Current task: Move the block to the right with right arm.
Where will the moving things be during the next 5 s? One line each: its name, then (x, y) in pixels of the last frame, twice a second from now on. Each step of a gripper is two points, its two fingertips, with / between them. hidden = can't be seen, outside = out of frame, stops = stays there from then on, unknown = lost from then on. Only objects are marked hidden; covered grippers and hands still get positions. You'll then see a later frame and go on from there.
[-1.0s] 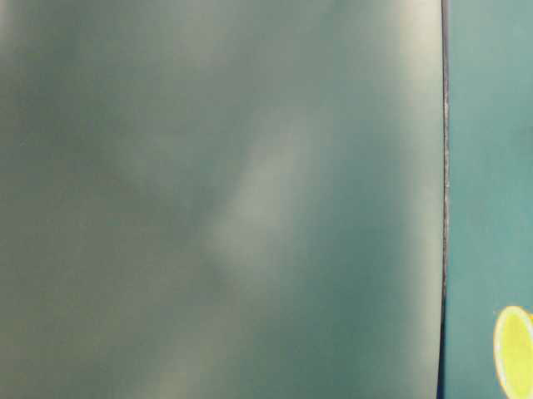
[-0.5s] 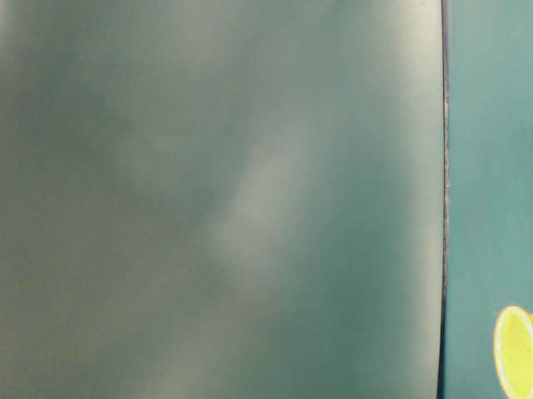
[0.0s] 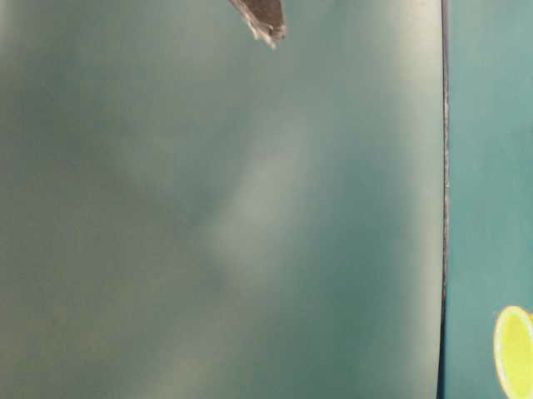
orange block: hidden hidden hidden hidden hidden (531, 60) (444, 53) (386, 3) hidden hidden hidden
black robot gripper: (273, 46)/(283, 36) (355, 68)/(364, 58) (460, 84)/(482, 73) (515, 72)/(531, 67) outside outside (421, 60)/(453, 48) outside outside outside outside

